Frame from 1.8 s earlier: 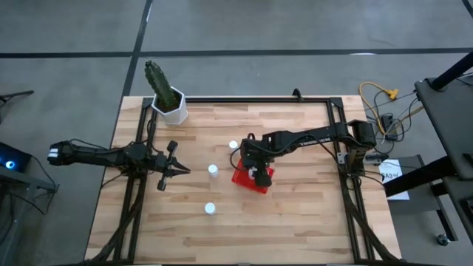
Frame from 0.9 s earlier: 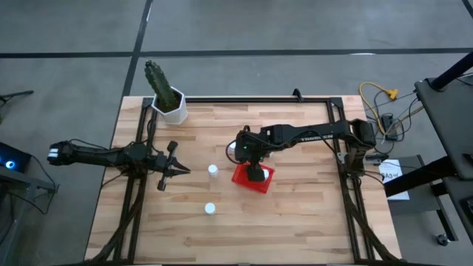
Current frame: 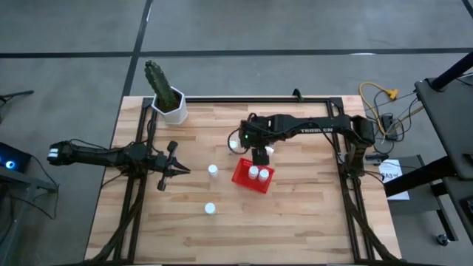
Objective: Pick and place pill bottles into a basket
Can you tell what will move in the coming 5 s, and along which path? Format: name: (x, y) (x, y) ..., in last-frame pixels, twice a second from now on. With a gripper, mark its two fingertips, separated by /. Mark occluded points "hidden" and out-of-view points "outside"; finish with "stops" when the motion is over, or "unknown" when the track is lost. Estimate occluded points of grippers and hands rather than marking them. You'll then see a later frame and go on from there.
robot's left gripper: (191, 173)/(191, 173) (191, 173)/(191, 173) (191, 173)/(191, 173) (191, 171)/(191, 171) (192, 162)/(192, 162) (191, 154)/(192, 154) stops
robot's right gripper: (253, 149)/(253, 140) (256, 138)/(256, 129) (260, 128)/(261, 120) (265, 136)/(267, 129) (268, 145)/(269, 138) (264, 143)/(267, 133) (267, 145)/(271, 135) (266, 150)/(270, 140) (266, 153)/(270, 143) stops

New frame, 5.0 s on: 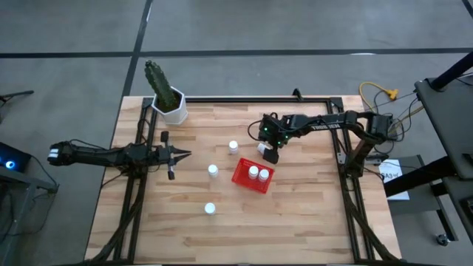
white pill bottle: (265, 150) (265, 150) (265, 150) (263, 148) (256, 143) (246, 143) (241, 153) (241, 158) stops
robot's left gripper: (192, 154)/(192, 154) (192, 154)/(192, 154) (192, 154)/(192, 154) (192, 154)/(192, 154) (191, 153)/(191, 153) (189, 145)/(190, 146) (202, 140)/(204, 150) (231, 148)/(228, 157) (229, 151)/(227, 159) (232, 155)/(229, 164) (235, 158)/(233, 166)
robot's right gripper: (265, 155)/(269, 145) (265, 156)/(268, 146) (266, 155)/(269, 147) (265, 152)/(267, 148) (260, 146)/(261, 142) (247, 144)/(247, 140) (246, 158)/(244, 154) (246, 161)/(244, 157) stops

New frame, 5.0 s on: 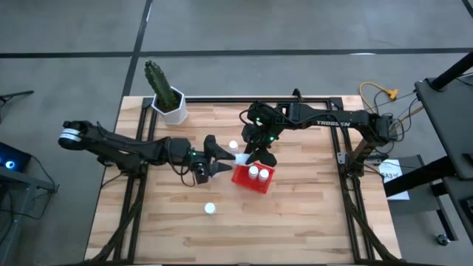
robot's left gripper: (235, 158)/(233, 166) (239, 159)/(236, 167) (242, 157)/(239, 165) (244, 155)/(241, 163) (243, 156)/(241, 162) (243, 155)/(241, 160) (242, 154)/(240, 160) (238, 153)/(236, 159) stops
robot's right gripper: (246, 163)/(244, 158) (247, 163)/(245, 158) (247, 163)/(245, 158) (247, 163)/(245, 159) (247, 163)/(245, 159) (247, 165)/(243, 157) (247, 165)/(242, 154) (261, 152)/(257, 140) (259, 152)/(258, 151) (250, 141)/(250, 141) (266, 134)/(266, 134)

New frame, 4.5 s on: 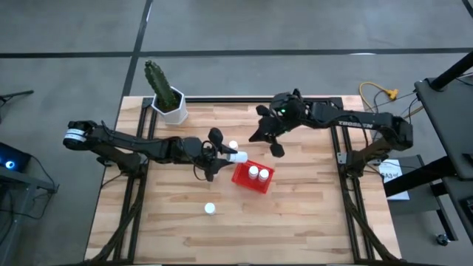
white pill bottle: (237, 157) (236, 153) (236, 149) (236, 148) (240, 155) (242, 161) (242, 166) stops
robot's left gripper: (237, 152)/(235, 159) (237, 150)/(235, 157) (236, 150)/(234, 158) (236, 139)/(234, 148) (243, 149)/(240, 157) (243, 154)/(240, 161) (244, 160)/(241, 167) stops
robot's right gripper: (250, 141)/(250, 141) (266, 134)/(266, 134) (269, 146)/(269, 146) (269, 149)/(269, 149) (270, 152)/(270, 152) (271, 154)/(271, 154) stops

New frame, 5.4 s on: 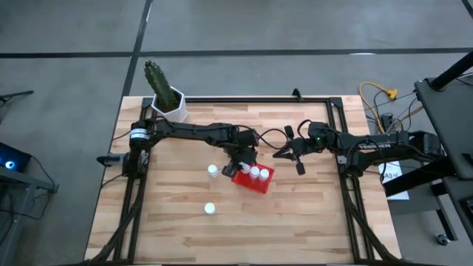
robot's left gripper: (247, 161)/(244, 167) (247, 161)/(244, 168) (247, 161)/(244, 168) (248, 161)/(244, 168) (248, 160)/(243, 168) (248, 160)/(244, 168) (250, 149)/(246, 159) (244, 141)/(240, 152) (229, 140)/(227, 152) (219, 144)/(218, 155) (216, 149)/(215, 159)
robot's right gripper: (273, 156)/(273, 156) (273, 156)/(273, 156) (273, 156)/(273, 156) (273, 156)/(273, 156) (273, 156)/(273, 156) (273, 156)/(273, 156) (272, 156)/(272, 156) (271, 152)/(271, 152) (271, 144)/(271, 144) (276, 144)/(276, 144) (281, 143)/(281, 143)

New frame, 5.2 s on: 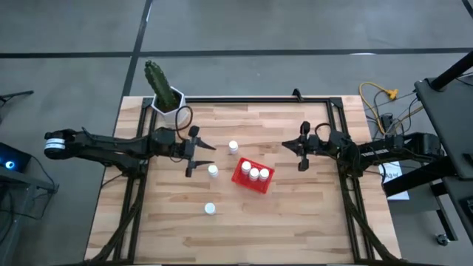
robot's left gripper: (216, 149)/(214, 160) (208, 145)/(208, 156) (197, 144)/(197, 155) (200, 149)/(199, 160) (203, 159)/(200, 170) (203, 178)/(199, 188) (209, 195)/(204, 205) (214, 202)/(208, 211) (216, 204)/(209, 213) (218, 198)/(209, 211) (216, 196)/(207, 209)

